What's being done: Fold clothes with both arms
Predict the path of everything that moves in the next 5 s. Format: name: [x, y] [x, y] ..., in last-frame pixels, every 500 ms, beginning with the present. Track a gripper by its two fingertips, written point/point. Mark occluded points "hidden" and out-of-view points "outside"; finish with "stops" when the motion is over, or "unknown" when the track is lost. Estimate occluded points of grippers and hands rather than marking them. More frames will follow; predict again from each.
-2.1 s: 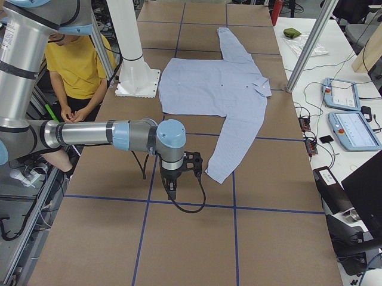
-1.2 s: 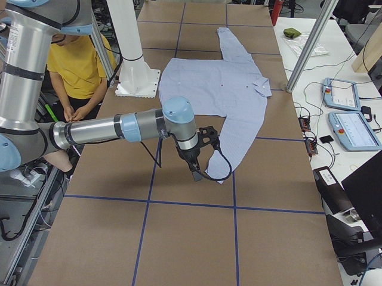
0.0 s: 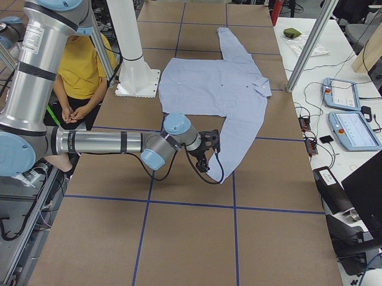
light blue shirt: [221, 98] [221, 98] [221, 98] [221, 98] [221, 98] [221, 98] [221, 98] [221, 97] [221, 95] [220, 88] [219, 86]
robot's right gripper: [208, 150]/[208, 169] [208, 155]/[206, 171] [206, 163]/[205, 174] [210, 162]/[209, 172] [211, 166]/[210, 176] [211, 169]/[210, 177] [210, 173]/[210, 173] [211, 164]/[211, 164] [223, 136]/[223, 136] [242, 87]/[242, 87] [243, 58]/[243, 58]

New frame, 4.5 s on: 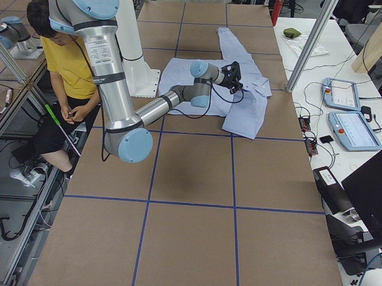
robot's left gripper: outside outside outside outside outside outside outside [223, 4]/[218, 9] [220, 17]/[217, 22] [219, 25]/[217, 29] [220, 28]/[219, 31]
robot's right gripper: [242, 84]/[242, 85] [243, 57]/[243, 57] [238, 57]/[238, 57] [236, 54]/[236, 54] [233, 54]/[233, 55] [234, 48]/[232, 55] [242, 57]/[240, 65] [245, 71]/[247, 82] [247, 95]/[252, 108] [244, 106]/[251, 121] [244, 106]/[251, 122]

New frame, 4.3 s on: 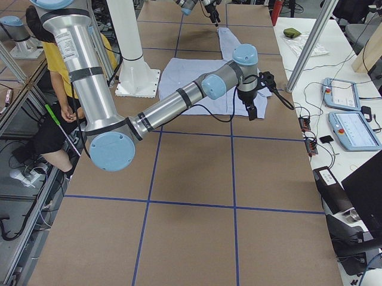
robot's left gripper: [219, 23]/[217, 27] [219, 27]/[218, 30] [221, 30]/[220, 32] [220, 32]/[220, 32] [224, 29]/[224, 29] [233, 37]/[233, 37] [231, 59]/[231, 59] [228, 73]/[228, 73] [222, 82]/[221, 82] [214, 70]/[210, 73] [206, 54]/[201, 58]
robot's right gripper: [245, 104]/[252, 119] [244, 106]/[251, 122] [244, 106]/[251, 121] [244, 104]/[251, 120] [244, 104]/[251, 119] [244, 104]/[250, 120] [244, 104]/[250, 120] [243, 105]/[250, 121] [243, 105]/[249, 120] [233, 92]/[235, 107] [209, 86]/[207, 100]

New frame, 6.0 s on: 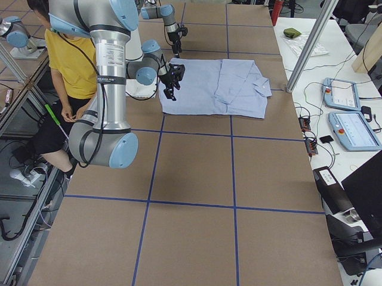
robot's left gripper: [181, 54]/[178, 59] [176, 56]/[173, 61] [174, 58]/[173, 61] stops
robot's right gripper: [179, 88]/[175, 100] [178, 88]/[175, 100] [178, 88]/[174, 100] [178, 88]/[174, 100] [178, 89]/[174, 101] [178, 89]/[174, 101] [177, 89]/[174, 101] [174, 89]/[170, 101] [171, 99]/[167, 108] [166, 107]/[163, 113] [164, 109]/[162, 116]

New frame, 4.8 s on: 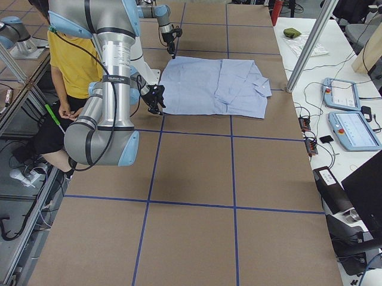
light blue shirt: [214, 87] [214, 87] [214, 87] [211, 84] [208, 80] [208, 80] [210, 82] [215, 83] [219, 85] stops
robot's left gripper: [174, 60]/[174, 60] [174, 59]/[174, 59] [174, 59]/[174, 59] [174, 58]/[174, 58] [168, 43]/[168, 43] [167, 28]/[167, 28] [186, 37]/[186, 37] [210, 32]/[210, 32] [223, 43]/[223, 43] [231, 56]/[231, 56] [235, 57]/[235, 57]
robot's right gripper: [165, 108]/[162, 115] [164, 110]/[162, 115] [163, 112]/[163, 113] [164, 106]/[164, 106] [160, 86]/[160, 86] [164, 72]/[164, 73] [185, 67]/[185, 67] [212, 72]/[212, 72] [227, 82]/[227, 82] [235, 93]/[235, 93] [241, 100]/[241, 100]

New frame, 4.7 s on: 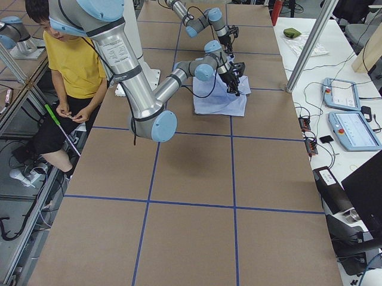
light blue shirt: [220, 88] [220, 87] [221, 87] [221, 87] [221, 87] [222, 88] [222, 88] [222, 88] [222, 88] [225, 83] [228, 76]
robot's left gripper: [232, 58]/[232, 58] [235, 56]/[235, 57] [236, 56]/[236, 56] [237, 57]/[237, 57] [234, 54]/[232, 57] [220, 47]/[216, 52] [204, 56]/[201, 59] [200, 60]/[198, 63] [200, 61]/[199, 62] [202, 55]/[202, 55] [225, 44]/[225, 44]
robot's right gripper: [238, 95]/[238, 96] [241, 101]/[241, 101] [243, 104]/[243, 104] [243, 104]/[243, 104] [245, 94]/[243, 100] [240, 87]/[239, 99] [239, 87]/[238, 99] stops

